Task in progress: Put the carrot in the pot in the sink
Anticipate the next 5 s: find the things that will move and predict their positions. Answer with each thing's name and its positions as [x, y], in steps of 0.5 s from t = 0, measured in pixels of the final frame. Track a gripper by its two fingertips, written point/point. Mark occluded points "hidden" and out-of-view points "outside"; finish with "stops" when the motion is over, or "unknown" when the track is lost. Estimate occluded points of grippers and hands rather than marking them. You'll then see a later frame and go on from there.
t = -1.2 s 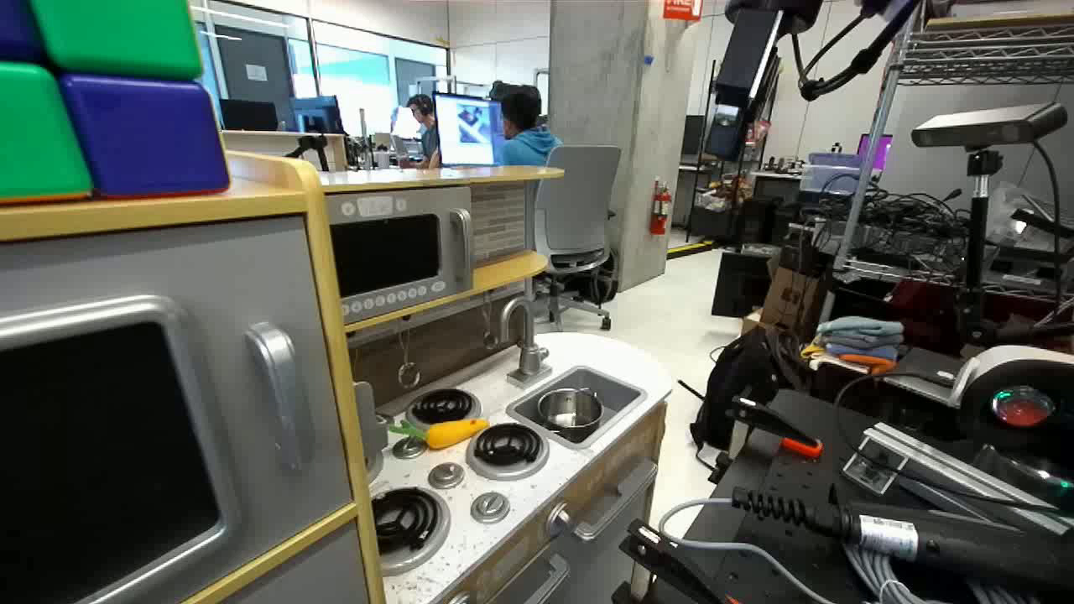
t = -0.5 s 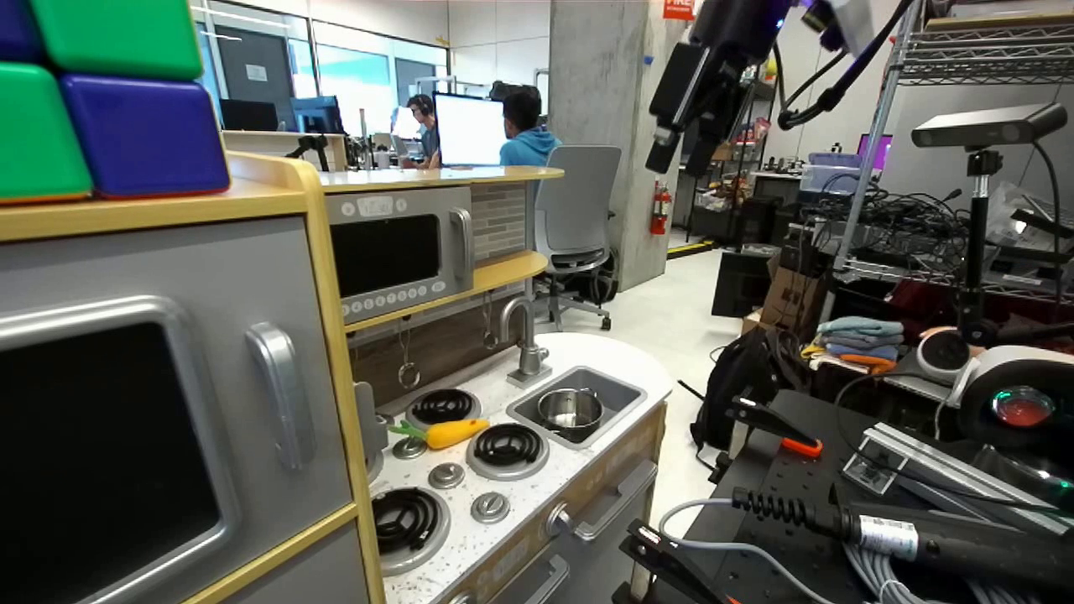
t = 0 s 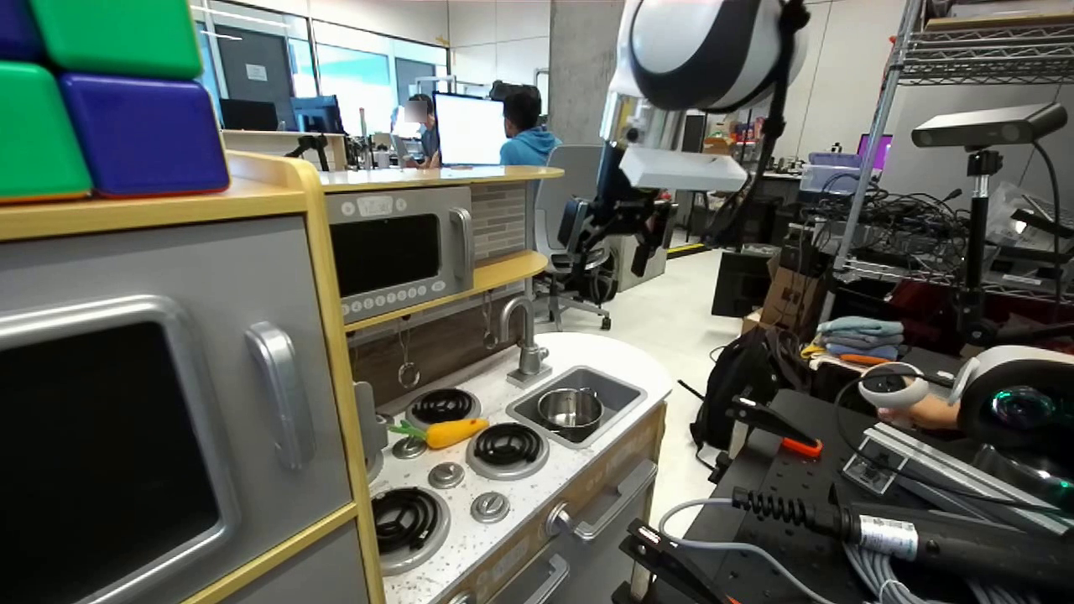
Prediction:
orange toy carrot: [443, 433] [443, 433] [443, 433] [443, 433] [443, 433] [443, 433] [443, 433] [440, 436] [434, 432] [460, 402] [517, 366]
gripper: [635, 274]/[581, 278] [590, 304]/[532, 307] [594, 334]/[531, 331] [542, 389]/[486, 373] [485, 418]/[447, 389] [456, 425]/[434, 386] [463, 434]/[447, 394] [456, 448]/[444, 415] [445, 441]/[441, 431] [469, 395]/[467, 390] [536, 366]/[534, 362]

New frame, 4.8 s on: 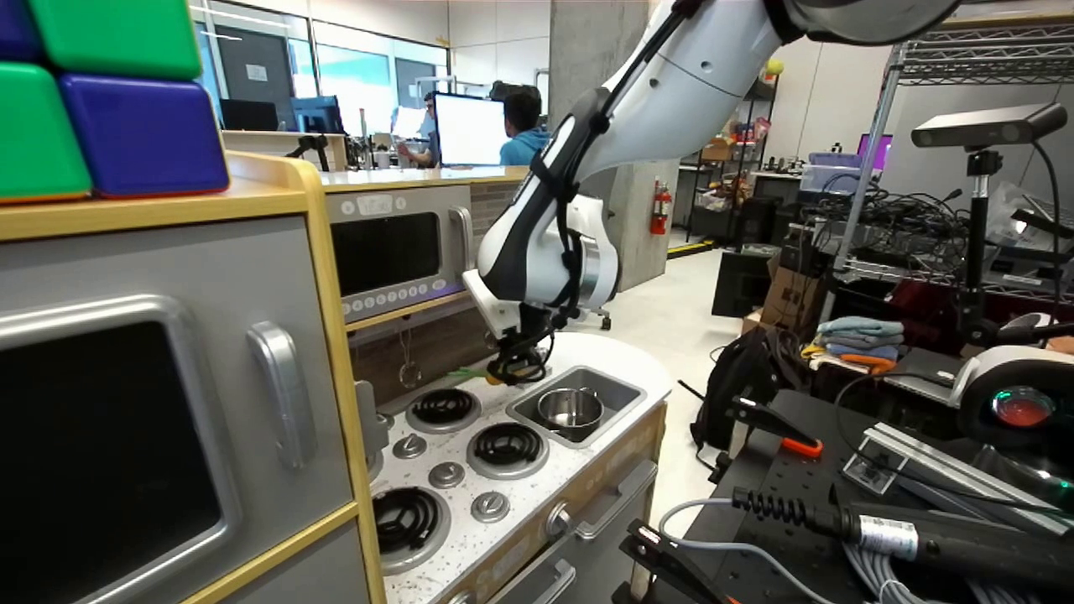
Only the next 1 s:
orange toy carrot: [498, 374] [546, 353] [559, 391]
gripper: [506, 378]/[503, 374] [562, 353]/[561, 349] [565, 365]/[555, 348]

